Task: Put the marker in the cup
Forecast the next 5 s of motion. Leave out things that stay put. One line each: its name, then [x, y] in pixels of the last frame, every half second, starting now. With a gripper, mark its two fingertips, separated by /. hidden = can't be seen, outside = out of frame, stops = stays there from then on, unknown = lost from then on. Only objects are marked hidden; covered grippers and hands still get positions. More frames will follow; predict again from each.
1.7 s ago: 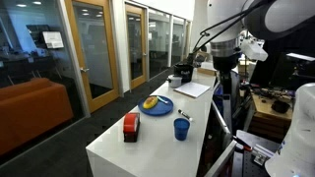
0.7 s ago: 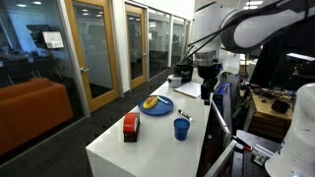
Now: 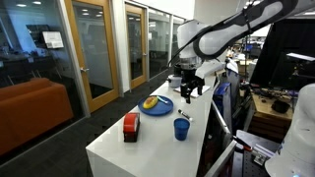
black and white marker: [186, 116] [186, 116] [186, 116] [186, 116] [186, 116] [186, 116] [186, 116] [185, 116] [183, 112] [182, 105] [180, 99]
gripper: [199, 95]/[189, 102] [196, 97]/[186, 103] [191, 106]/[183, 113] [191, 110]/[184, 117] [193, 110]/[185, 116] [193, 112]/[185, 119] [191, 115]/[185, 120] [188, 117]/[186, 119] [185, 112]/[183, 114] [182, 102]/[180, 103] [183, 99]/[182, 101]

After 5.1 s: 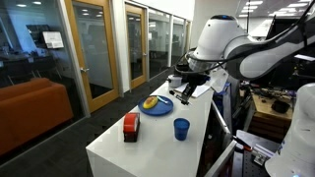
black and white marker: [180, 98] [180, 96] [181, 94] [180, 93] [178, 93] [180, 93] [184, 97] [188, 101] [189, 102] stops
gripper: [184, 101]/[183, 103] [185, 97]/[184, 99] [187, 93]/[188, 95] [184, 92]/[186, 94] [181, 93]/[183, 95] [183, 92]/[185, 93] [190, 99]/[192, 100] [192, 102]/[195, 103] stops

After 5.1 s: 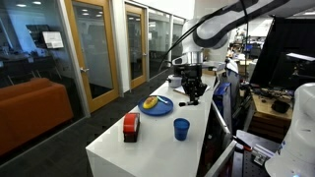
black and white marker: [190, 103] [188, 103] [186, 106] [184, 109] [183, 112] [182, 112] [177, 112] [177, 115] [178, 119] [178, 124] [179, 126]
gripper: [192, 104]/[195, 104] [190, 105]/[193, 106] [192, 108]/[195, 108] [187, 112]/[189, 113] [186, 116]/[189, 117] [184, 116]/[186, 117] [179, 115]/[181, 116] [179, 117]/[181, 119] [180, 121]/[182, 123] [179, 122]/[183, 125] [176, 118]/[187, 125]

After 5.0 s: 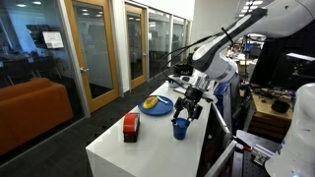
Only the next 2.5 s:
gripper: [176, 118]/[187, 125] [173, 108]/[184, 117] [176, 91]/[179, 99] [183, 80]/[180, 86] [189, 83]/[183, 88] [191, 83]/[184, 88]

